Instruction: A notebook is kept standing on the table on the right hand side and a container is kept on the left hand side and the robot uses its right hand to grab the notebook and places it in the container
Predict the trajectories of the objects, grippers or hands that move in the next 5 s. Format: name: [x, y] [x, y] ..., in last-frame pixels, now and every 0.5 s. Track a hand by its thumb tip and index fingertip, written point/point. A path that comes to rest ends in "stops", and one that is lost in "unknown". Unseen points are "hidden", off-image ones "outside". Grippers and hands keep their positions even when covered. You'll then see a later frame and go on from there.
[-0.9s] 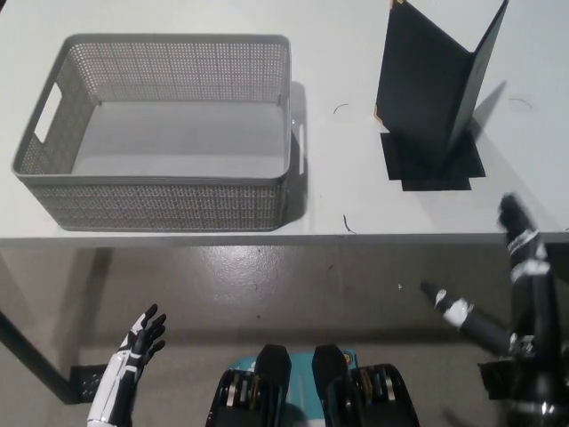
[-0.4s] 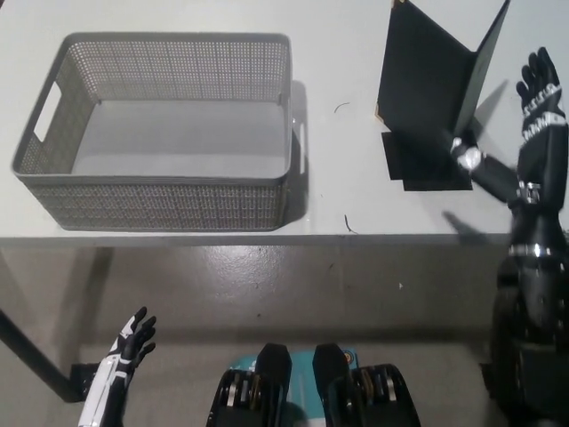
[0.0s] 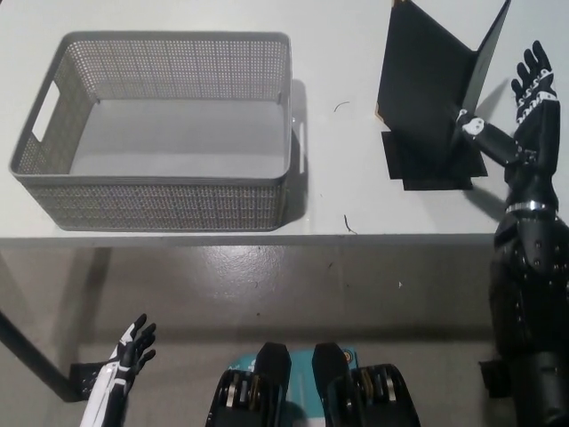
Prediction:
black notebook: [437, 82] [437, 82] [420, 81] [427, 79] [444, 67] [402, 13] [316, 0] [266, 33] [241, 66] [247, 85] [249, 105]
left robot hand: [128, 343]/[145, 314] [129, 344]/[146, 314] [132, 338]/[148, 308] [133, 339]/[148, 308] [133, 341]/[148, 312] [135, 341]/[150, 312] [137, 339]/[152, 310] [143, 335]/[159, 306] [149, 330]/[164, 302] [151, 328]/[166, 299] [154, 328]/[168, 300]
right robot hand: [452, 106]/[536, 41] [449, 89]/[524, 35] [396, 71]/[453, 0] [421, 65]/[466, 40] [437, 52]/[484, 25] [397, 10]/[435, 4] [306, 0]/[338, 0] [249, 26]/[279, 0] [206, 55]/[248, 0] [191, 39]/[251, 0] [200, 0]/[262, 0]

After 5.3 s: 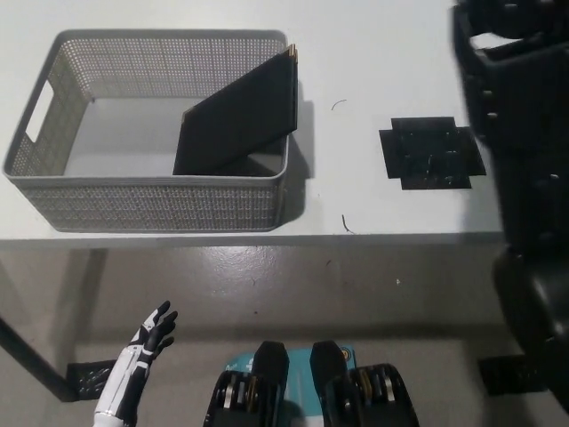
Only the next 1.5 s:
right robot hand: outside outside [383, 290]/[465, 169] [387, 336]/[449, 240]

